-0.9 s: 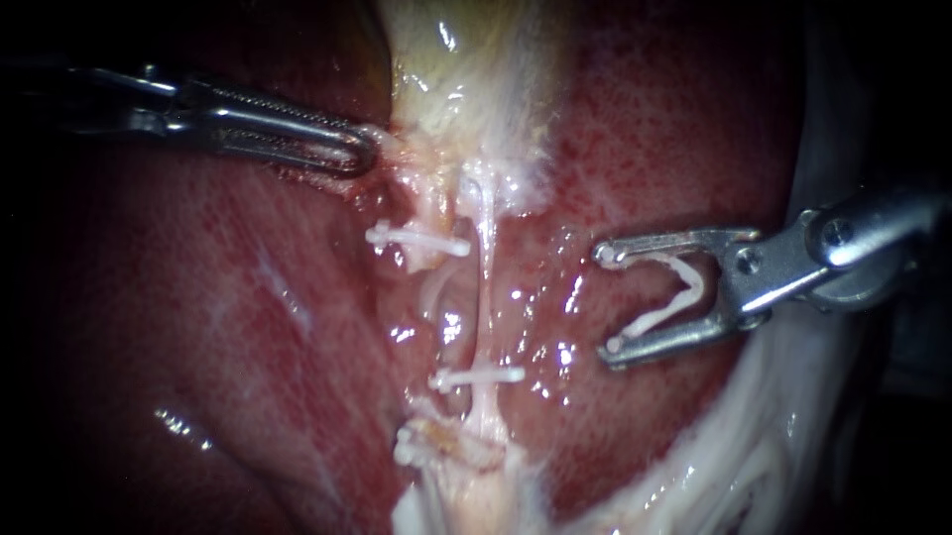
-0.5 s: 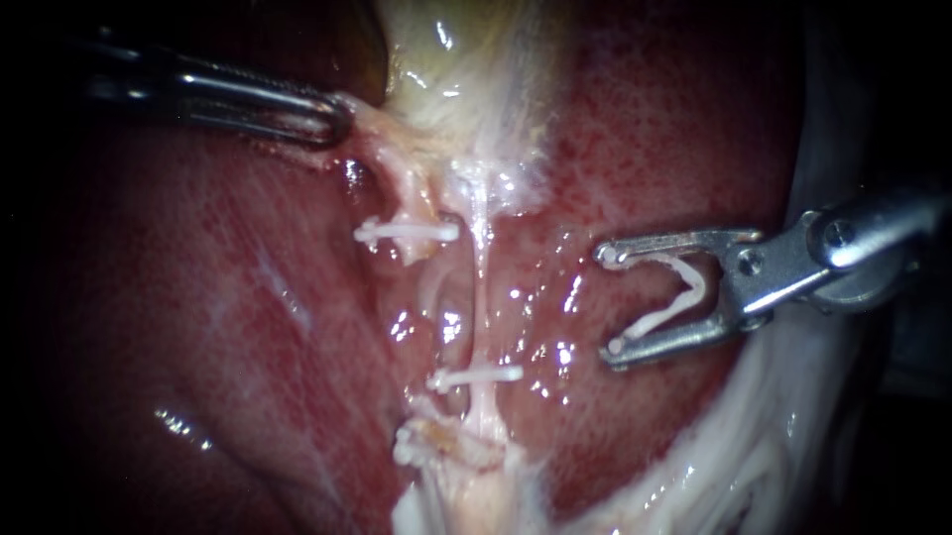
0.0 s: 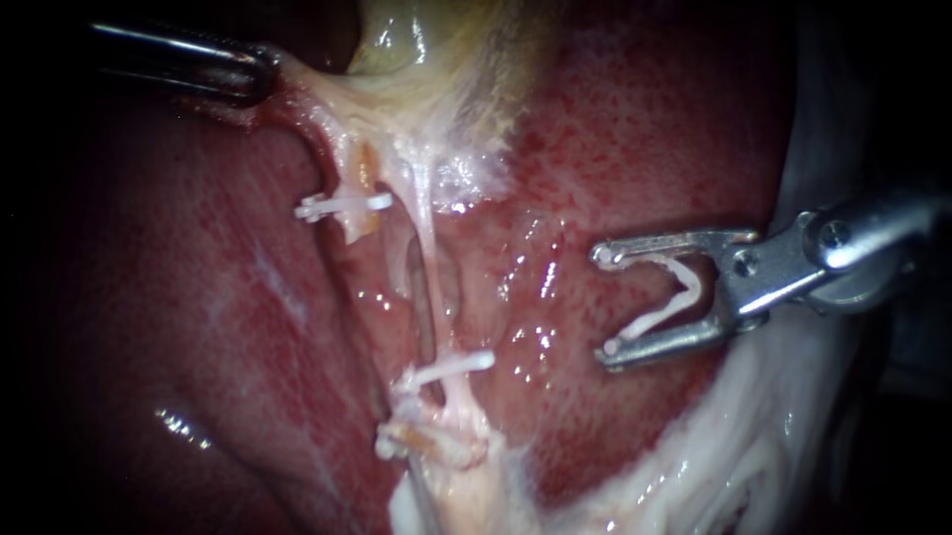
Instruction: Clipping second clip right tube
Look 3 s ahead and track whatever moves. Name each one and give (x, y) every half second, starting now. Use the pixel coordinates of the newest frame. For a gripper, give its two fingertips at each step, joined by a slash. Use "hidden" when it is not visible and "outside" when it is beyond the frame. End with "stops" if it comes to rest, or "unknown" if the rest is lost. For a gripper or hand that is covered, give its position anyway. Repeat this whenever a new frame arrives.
white surgical clip: (653, 297) (576, 325) (538, 328) (502, 333) (466, 345) (443, 368) (433, 383)
right gripper: (592, 253)/(598, 360) (521, 290)/(516, 385) (488, 297)/(483, 384) (457, 305)/(445, 387) (420, 319)/(411, 396) (387, 346)/(392, 420) (378, 378)/(380, 418)

